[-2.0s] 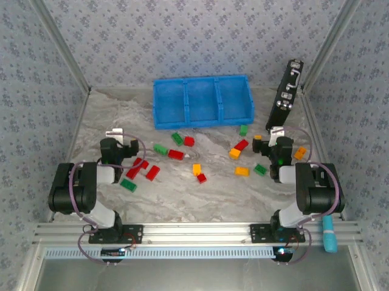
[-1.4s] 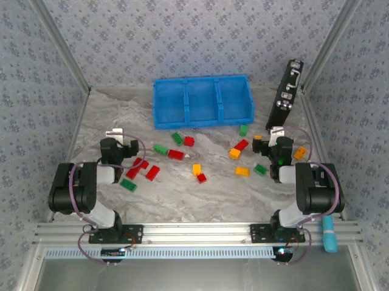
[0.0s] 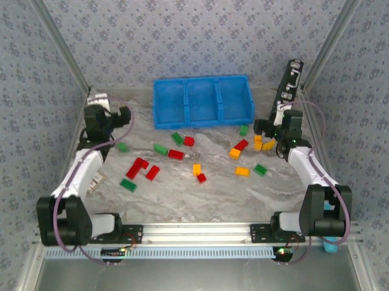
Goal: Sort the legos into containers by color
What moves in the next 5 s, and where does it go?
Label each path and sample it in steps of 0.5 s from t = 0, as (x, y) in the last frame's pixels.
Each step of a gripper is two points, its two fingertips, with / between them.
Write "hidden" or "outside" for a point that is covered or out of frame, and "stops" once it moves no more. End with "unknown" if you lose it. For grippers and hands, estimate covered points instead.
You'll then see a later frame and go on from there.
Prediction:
dark green lego brick: (260, 170) (260, 170) (260, 170) (260, 170) (263, 171) hidden (249, 119) hidden hidden hidden hidden
small yellow lego brick: (235, 153) (235, 153) (235, 153) (235, 153) (235, 153) (235, 153) (238, 155) (242, 158) stops
robot's left gripper: (101, 112)/(124, 108) (107, 108)/(132, 109) (111, 113)/(136, 116) (107, 113)/(132, 117) (107, 113)/(132, 117) (108, 115)/(134, 119) (112, 112)/(137, 116) (115, 113)/(140, 117) (121, 116)/(145, 121) stops
robot's right gripper: (259, 122)/(279, 124) (257, 154)/(274, 167) (256, 168)/(271, 181) (255, 166)/(269, 176) (260, 167)/(268, 172) (256, 139)/(265, 143) (239, 96)/(247, 98) (228, 105)/(237, 107) (238, 123)/(250, 124) (237, 130)/(251, 132) (242, 130)/(249, 132)

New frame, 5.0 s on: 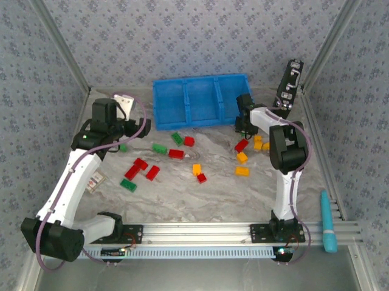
green lego brick: (243, 130) hidden hidden (232, 104) (230, 107) stops
orange-yellow lego brick: hidden hidden hidden (300, 153) hidden hidden (300, 153) (300, 153) (297, 142) (290, 117) (237, 87)
robot's left gripper: (124, 116)/(147, 121) (124, 116)/(147, 121) (139, 116)/(161, 125) (163, 86)/(184, 103) (181, 82)/(200, 101) (191, 76)/(208, 96) (191, 78)/(208, 97) (187, 80)/(204, 98) (184, 80)/(201, 97) (160, 80)/(179, 97) (146, 84)/(166, 102)
robot's right gripper: (242, 130)/(249, 132) (241, 121)/(247, 122) (232, 94)/(238, 94) (230, 100)/(240, 100) (253, 101)/(276, 103) (285, 151)/(302, 164) (293, 146)/(307, 158) (296, 143)/(307, 152) (298, 147)/(304, 151) (294, 123)/(301, 127) (229, 64)/(237, 64)

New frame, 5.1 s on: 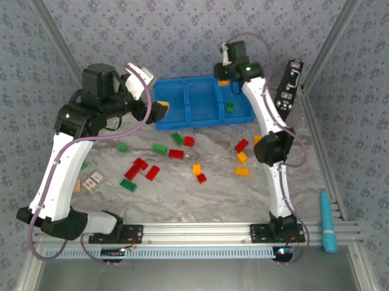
orange-yellow lego brick: (224, 81) (204, 101) (196, 114) (198, 116) hidden (198, 116) stops
robot's left gripper: (146, 85)/(166, 104) (144, 86)/(165, 105) (144, 88)/(164, 107) (143, 90)/(163, 110) (143, 93)/(163, 113) (144, 93)/(164, 114) (145, 94)/(165, 114) (147, 96)/(166, 115) (149, 92)/(168, 112) (153, 93)/(172, 112) (154, 93)/(172, 112)
robot's right gripper: (219, 71)/(225, 70) (198, 94)/(204, 93) (195, 109)/(205, 107) (192, 107)/(205, 103) (187, 151)/(202, 148) (190, 169)/(205, 166) (197, 168)/(203, 167) (202, 106)/(208, 105) (197, 106)/(204, 104) (195, 104)/(209, 99) (187, 119)/(202, 114)

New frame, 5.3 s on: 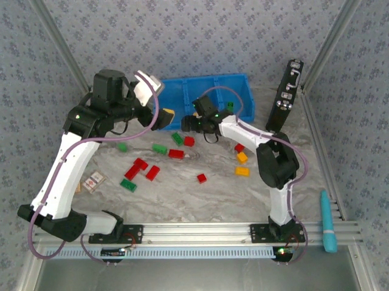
small red lego brick: (189, 141) (189, 141) (189, 141) (190, 141) hidden hidden hidden hidden hidden (169, 118) (169, 118)
robot's left gripper: (154, 93)/(172, 112) (152, 97)/(170, 115) (150, 100)/(168, 118) (148, 100)/(167, 119) (141, 102)/(161, 122) (129, 100)/(152, 119) (125, 99)/(149, 119) (125, 99)/(149, 119) (128, 100)/(151, 120) stops
robot's right gripper: (185, 126)/(202, 127) (183, 135)/(199, 138) (186, 140)/(200, 142) (191, 140)/(199, 141) (185, 115)/(194, 113) (168, 105)/(175, 102) (168, 117)/(176, 113) (166, 118)/(176, 113) (165, 139)/(175, 131) (171, 156)/(178, 145) (174, 159)/(178, 151)

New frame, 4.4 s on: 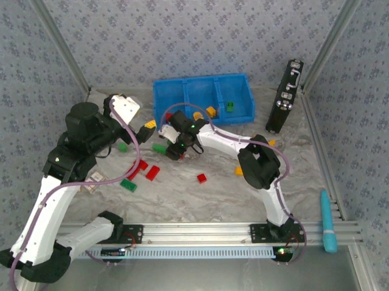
long red lego brick: (176, 154) (176, 154) (177, 154) (174, 121) (170, 113) (168, 121) stops
dark green lego brick: hidden hidden hidden (172, 138) (172, 138) (172, 138) (172, 138) (172, 138) (171, 139) (194, 138) (221, 117)
robot's right gripper: (171, 154)/(178, 144) (173, 160)/(178, 150) (176, 156)/(179, 152) (174, 125)/(177, 120) (165, 109)/(171, 104) (165, 114)/(173, 109) (162, 117)/(170, 114) (169, 137)/(179, 138) (168, 136)/(176, 137) (184, 141)/(189, 141) (224, 108)/(229, 108)

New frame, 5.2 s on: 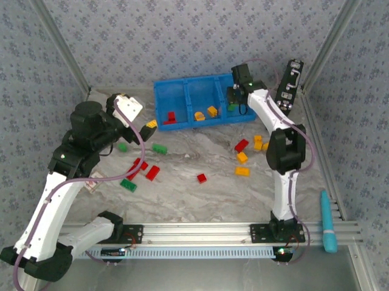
green lego brick: (231, 106) (229, 95) (230, 95) (230, 96) (230, 96) (230, 96) (230, 96) hidden (230, 96) stops
dark green lego brick: (232, 103) (232, 107) (233, 109) (235, 111) (235, 112) hidden hidden (235, 112) stops
long red lego brick: (241, 145) (241, 145) (241, 145) (241, 145) (241, 145) (239, 144) (232, 133) (207, 96) hidden hidden (164, 113)
robot's left gripper: (132, 100)/(154, 120) (133, 97)/(155, 118) (136, 93)/(157, 113) (136, 91)/(157, 112) (136, 94)/(156, 115) (134, 93)/(155, 115) (132, 95)/(153, 117) (128, 96)/(150, 118) stops
robot's right gripper: (232, 98)/(237, 98) (231, 104)/(238, 105) (235, 107)/(246, 110) (236, 141)/(249, 150) (235, 137)/(245, 145) (237, 140)/(244, 144) (233, 131)/(239, 132) (198, 86)/(204, 85) (172, 97)/(177, 95) (164, 111)/(169, 108) (164, 116)/(172, 111)

